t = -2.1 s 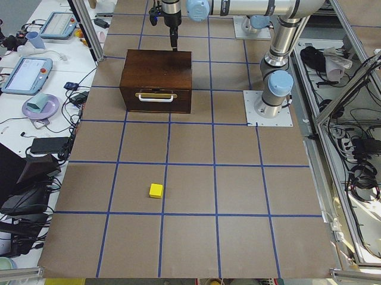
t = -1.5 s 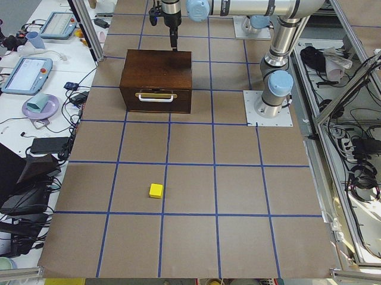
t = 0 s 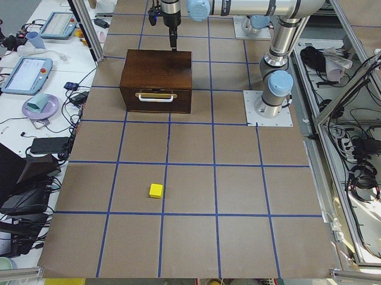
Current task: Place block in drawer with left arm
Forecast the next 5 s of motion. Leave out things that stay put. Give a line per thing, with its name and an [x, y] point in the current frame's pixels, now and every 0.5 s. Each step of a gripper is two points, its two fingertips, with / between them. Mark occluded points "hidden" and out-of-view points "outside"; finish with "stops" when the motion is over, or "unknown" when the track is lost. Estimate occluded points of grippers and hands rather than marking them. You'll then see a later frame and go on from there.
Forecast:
robot's left gripper: [175, 52]/[175, 40] [172, 55]/[171, 43] [166, 65]/[164, 50] [163, 81]/[161, 66] [157, 101]/[157, 84] [152, 113]/[155, 96] [152, 117]/[154, 100] stops

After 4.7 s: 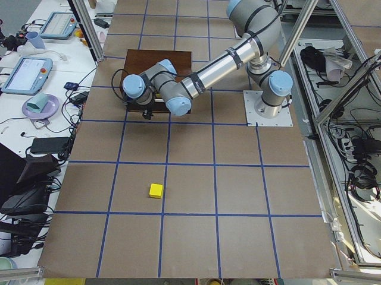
wooden drawer with white handle: [157, 86] [157, 86] [157, 86] [157, 87] [157, 88] [156, 89] [156, 90] [156, 91] [156, 92] stops
robot's left gripper: [152, 115]/[155, 98] [152, 115]/[155, 99] [152, 116]/[155, 99] [153, 117]/[155, 100] [152, 118]/[155, 101] [151, 120]/[154, 104] [149, 119]/[154, 103] [148, 120]/[154, 104] [147, 121]/[153, 106] [145, 123]/[152, 107] [144, 125]/[152, 110]

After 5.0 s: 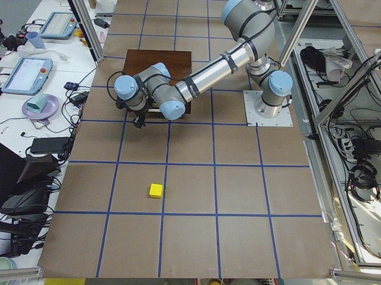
wooden drawer with white handle: [156, 95] [156, 96] [155, 98] [155, 101] [155, 103] [155, 105] [155, 106] stops
robot's left gripper: [144, 125]/[152, 110] [143, 127]/[151, 111] [142, 128]/[150, 113] [141, 130]/[149, 115] [139, 134]/[148, 119] [138, 136]/[147, 121] [137, 138]/[146, 123] [137, 139]/[146, 124] [136, 138]/[145, 122] [137, 159]/[145, 141] [143, 182]/[149, 163]

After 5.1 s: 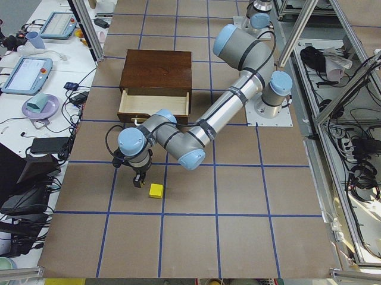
yellow block: [156, 191] [156, 191] [156, 191] [153, 176] [149, 157] [145, 138] [144, 109] [146, 99] [149, 103] [152, 106] [152, 107]
robot's left gripper: [145, 187]/[150, 168] [148, 196]/[152, 178] [151, 200]/[155, 181] [152, 196]/[155, 185] [146, 182]/[150, 171] [139, 142]/[142, 132] [138, 106]/[141, 96] [146, 104]/[147, 95] [149, 109]/[150, 100] [150, 111]/[151, 101] [152, 105]/[153, 89]

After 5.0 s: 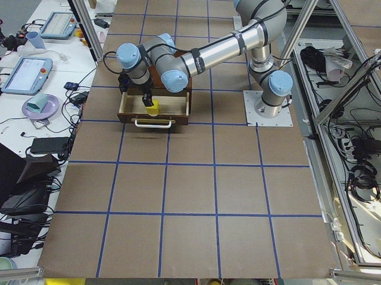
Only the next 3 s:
robot's left gripper: [152, 106]/[153, 89] [151, 85]/[152, 70] [155, 61]/[158, 48] [168, 55]/[170, 43] [175, 54]/[177, 42] [178, 55]/[179, 43] [179, 56]/[180, 44]

